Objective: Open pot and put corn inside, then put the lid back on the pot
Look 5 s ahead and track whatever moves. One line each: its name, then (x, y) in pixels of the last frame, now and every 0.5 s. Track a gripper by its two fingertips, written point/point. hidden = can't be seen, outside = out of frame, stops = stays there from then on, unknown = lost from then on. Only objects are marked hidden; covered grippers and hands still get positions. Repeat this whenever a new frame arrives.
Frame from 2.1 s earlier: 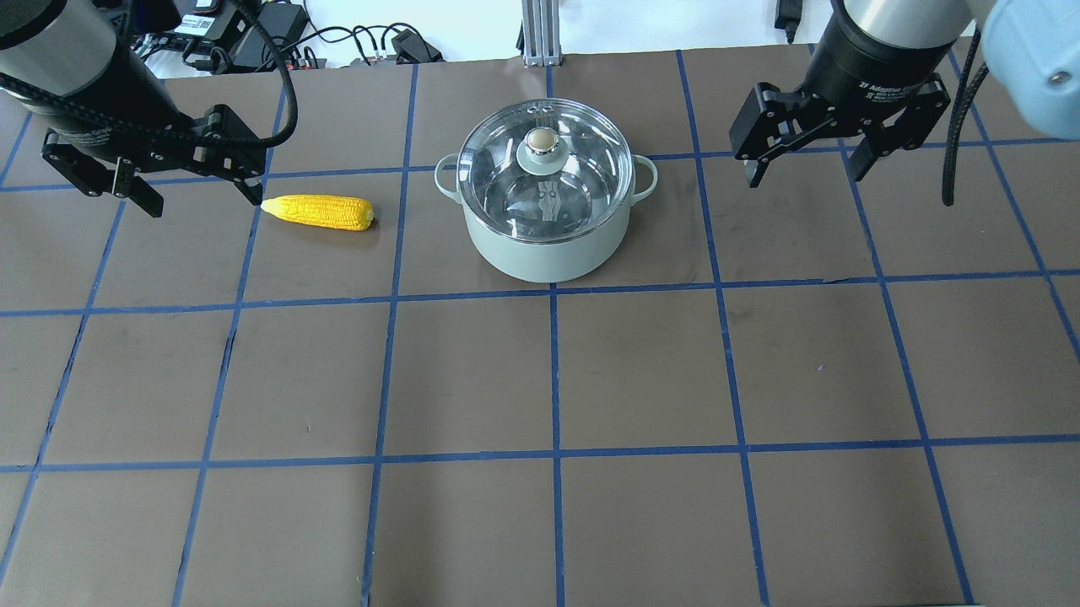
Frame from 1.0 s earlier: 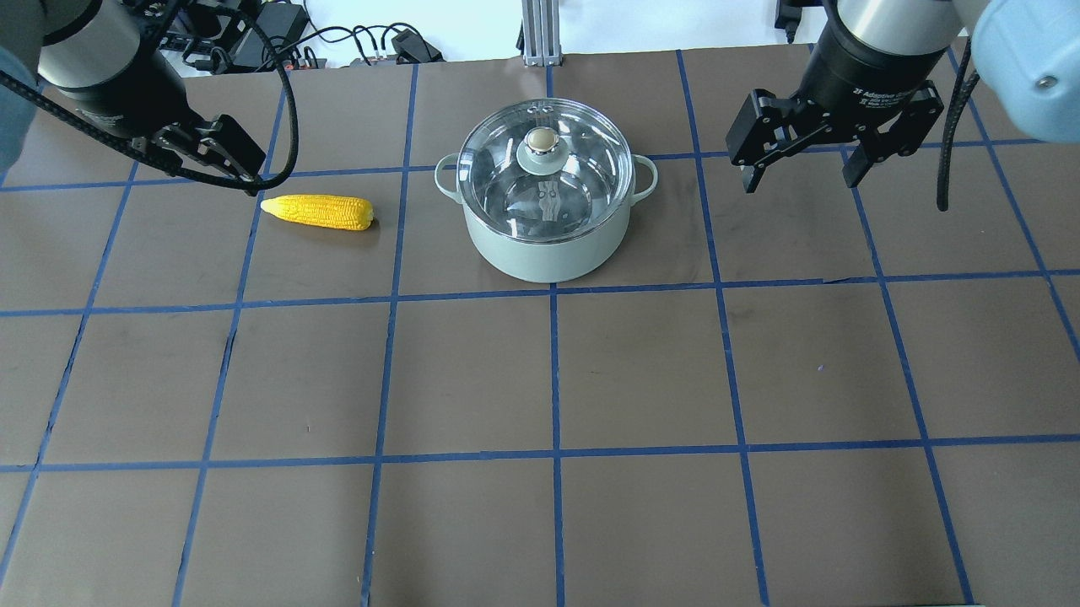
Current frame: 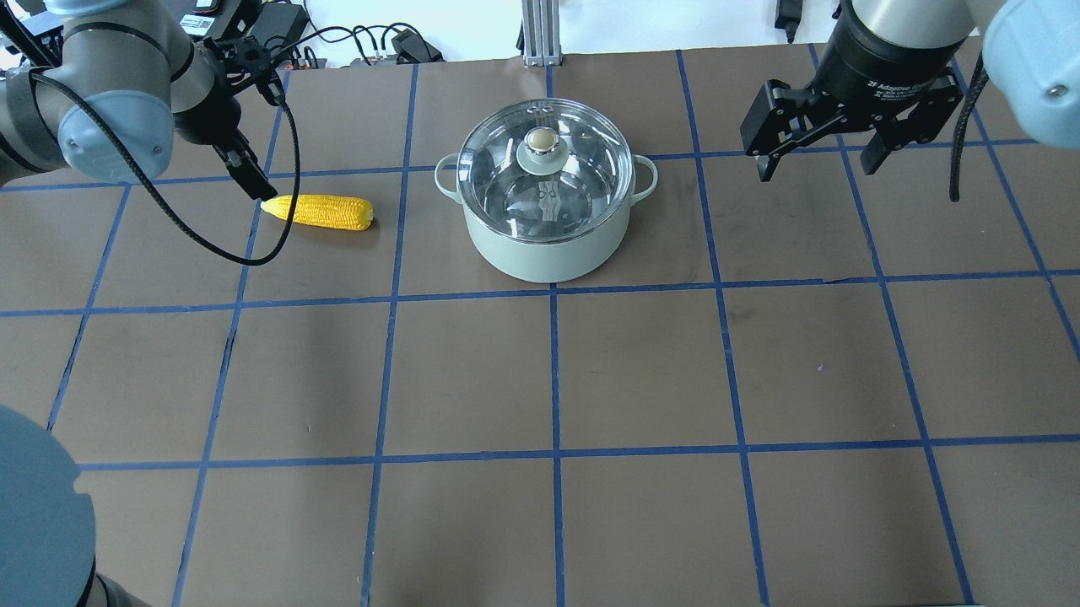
yellow corn cob: (319, 211) (319, 211) (319, 211) (319, 211) (319, 211) (318, 210) (318, 209) (312, 196) (296, 161) (300, 136) (319, 120)
robot's left gripper: (243, 148)/(270, 194) (251, 160)/(265, 209) (280, 168)/(288, 215) (297, 178)/(300, 225) (303, 184)/(303, 230) (308, 188)/(306, 234) (315, 197)/(314, 235) (311, 192)/(311, 214) (286, 140)/(287, 164) (297, 111)/(297, 133) (312, 108)/(311, 131)
robot's right gripper: (766, 173)/(861, 168) (765, 173)/(861, 168) (770, 169)/(868, 164) (776, 173)/(875, 168) (774, 177)/(873, 172) (770, 168)/(869, 164) (772, 168)/(870, 164) (771, 169)/(869, 165) (770, 169)/(868, 165) (763, 147)/(860, 145) (636, 95)/(718, 102)

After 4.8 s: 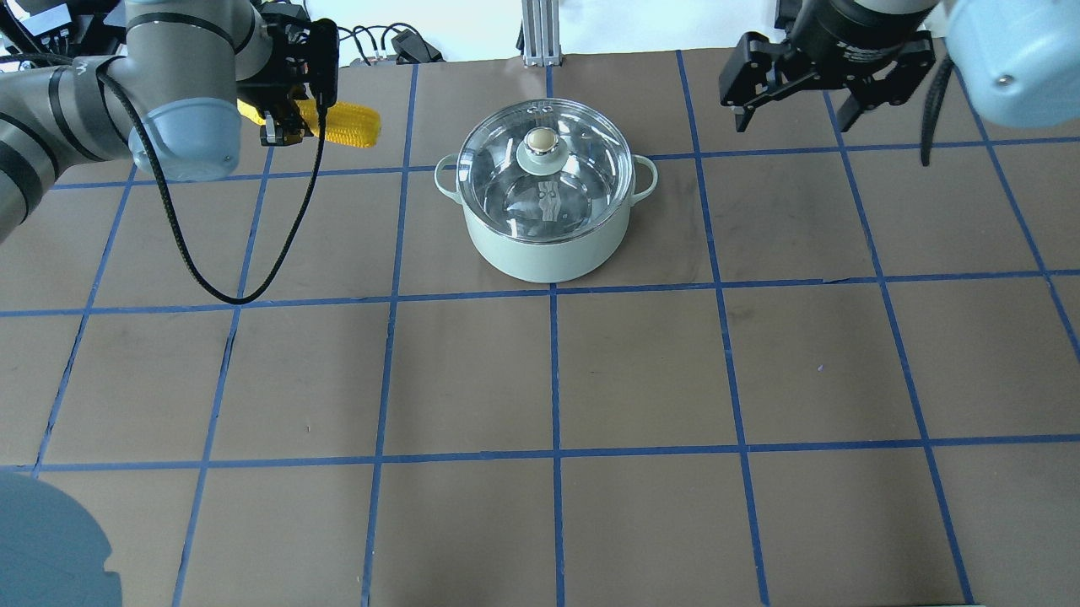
yellow corn cob: (314, 120) (331, 120) (340, 119) (336, 120) (329, 123) (321, 126) (335, 125) (364, 121) (411, 119) (509, 121) (543, 140)
glass pot lid with knob: (545, 169) (545, 169) (545, 169) (545, 169) (545, 169) (545, 169) (575, 166) (643, 164) (701, 168) (728, 192) (739, 195)
robot's left gripper: (310, 109)/(309, 131) (322, 110)/(320, 133) (341, 110)/(339, 133) (321, 109)/(319, 132) (316, 114)/(315, 136) (318, 119)/(316, 141) (320, 115)/(318, 138) (326, 109)/(326, 132) (402, 113)/(406, 136) (502, 109)/(507, 133) (545, 141)/(550, 163)
robot's right gripper: (691, 102)/(778, 106) (544, 109)/(617, 119) (522, 138)/(587, 146) (522, 137)/(580, 144) (523, 138)/(573, 144) (530, 140)/(565, 145) (527, 123)/(563, 128) (584, 104)/(626, 109) (687, 122)/(737, 124) (705, 150)/(756, 150) (707, 150)/(758, 148)

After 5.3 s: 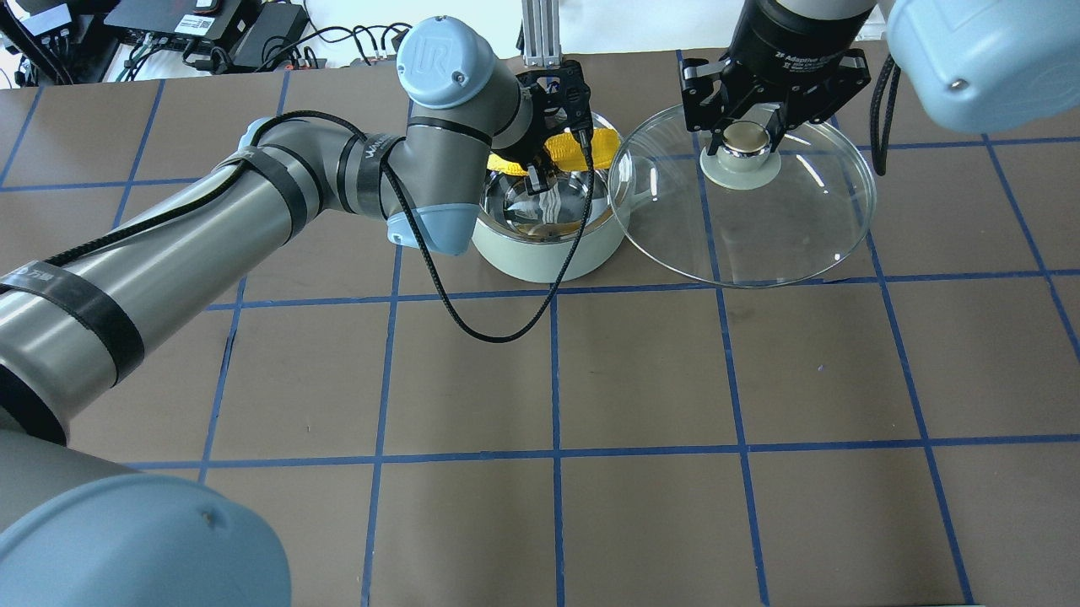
yellow corn cob: (555, 155) (553, 181) (552, 199) stops
glass pot lid with knob: (742, 192) (744, 189) (725, 179) (663, 154) (594, 147) (544, 162) stops
robot's left gripper: (547, 147)/(552, 170) (540, 132)/(554, 180) (524, 113)/(555, 168) (419, 96)/(462, 145) (294, 102)/(358, 129) (237, 144)/(317, 148) (221, 189)/(306, 184) (226, 202)/(310, 197) (230, 206)/(313, 200) stops
robot's right gripper: (713, 148)/(764, 145) (717, 146)/(768, 142) (713, 138)/(764, 135) (685, 99)/(734, 97) (559, 107)/(602, 109) (523, 128)/(561, 131) (525, 128)/(561, 132) (525, 137)/(560, 141) (526, 139)/(561, 143) (535, 136)/(569, 141) (532, 132)/(566, 137)

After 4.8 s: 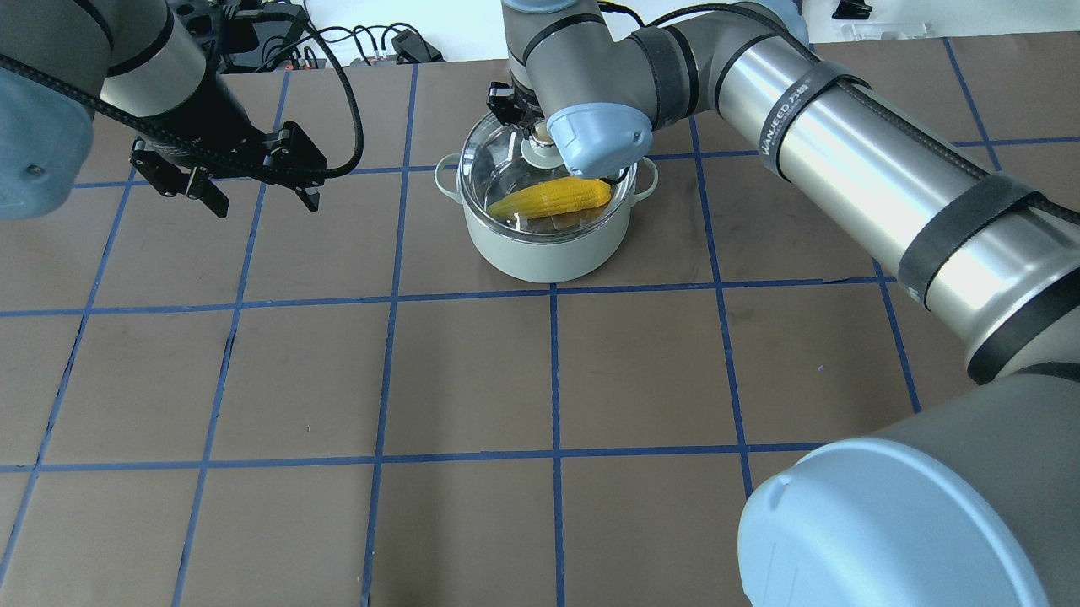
robot's right gripper: (533, 133)/(567, 137) (532, 132)/(567, 137) (532, 131)/(566, 137) (528, 131)/(563, 137) (530, 141)/(564, 147) (530, 144)/(565, 151) (527, 142)/(572, 149) (543, 123)/(613, 130) (667, 159)/(756, 164) (698, 185)/(796, 190) (702, 192)/(802, 193)

